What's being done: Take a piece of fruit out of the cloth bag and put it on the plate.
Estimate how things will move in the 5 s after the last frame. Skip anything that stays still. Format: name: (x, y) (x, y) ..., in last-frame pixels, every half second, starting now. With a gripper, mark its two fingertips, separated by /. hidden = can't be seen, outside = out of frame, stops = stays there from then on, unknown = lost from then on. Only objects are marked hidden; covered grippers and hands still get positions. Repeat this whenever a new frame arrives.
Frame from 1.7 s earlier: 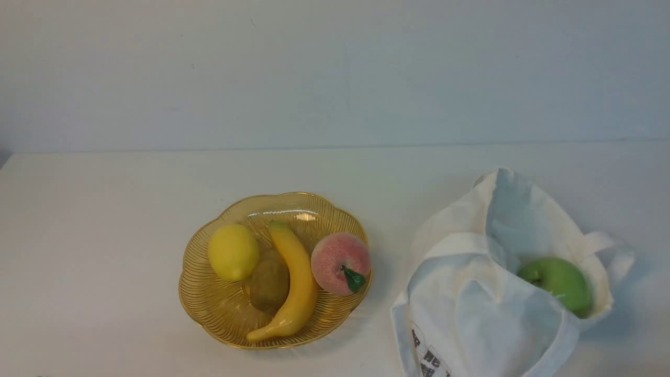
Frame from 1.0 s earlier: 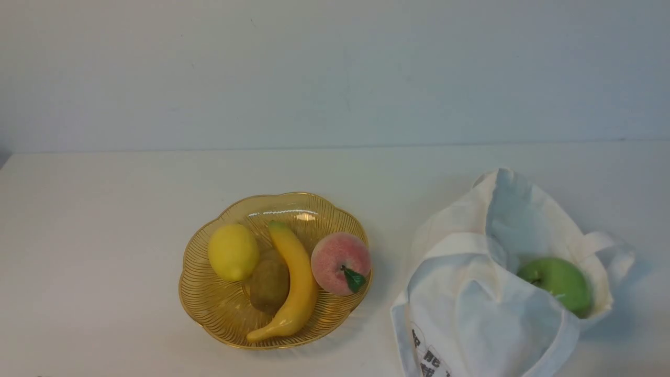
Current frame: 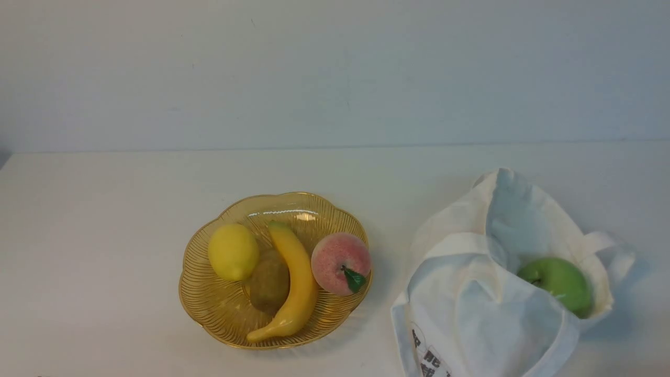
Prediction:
green apple: (554, 289) (554, 289) (554, 289) (554, 289) (554, 291) (559, 282) (580, 229) (601, 176) (313, 249) (282, 214) (295, 217)
robot's right gripper: outside outside outside (602, 229)/(634, 229) (533, 256)/(587, 248) (519, 285)/(572, 283) (530, 277)/(573, 272) (574, 158)/(626, 151) (292, 231)/(332, 216) (260, 199)/(297, 180) (257, 199)/(299, 174)

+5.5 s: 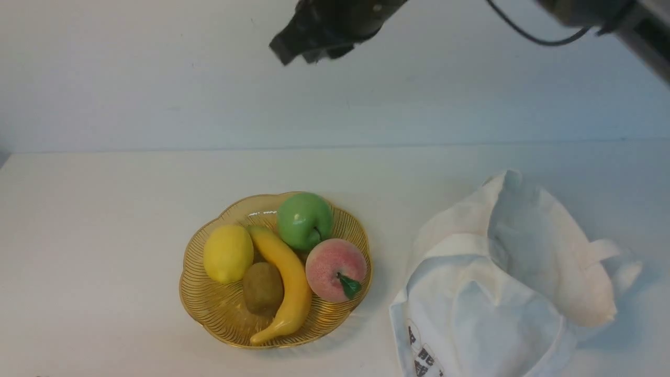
robot's right gripper: (306, 49)/(309, 46) outside (606, 195)/(606, 195) (604, 196)/(604, 196) (612, 221)/(612, 221) outside outside outside outside stops

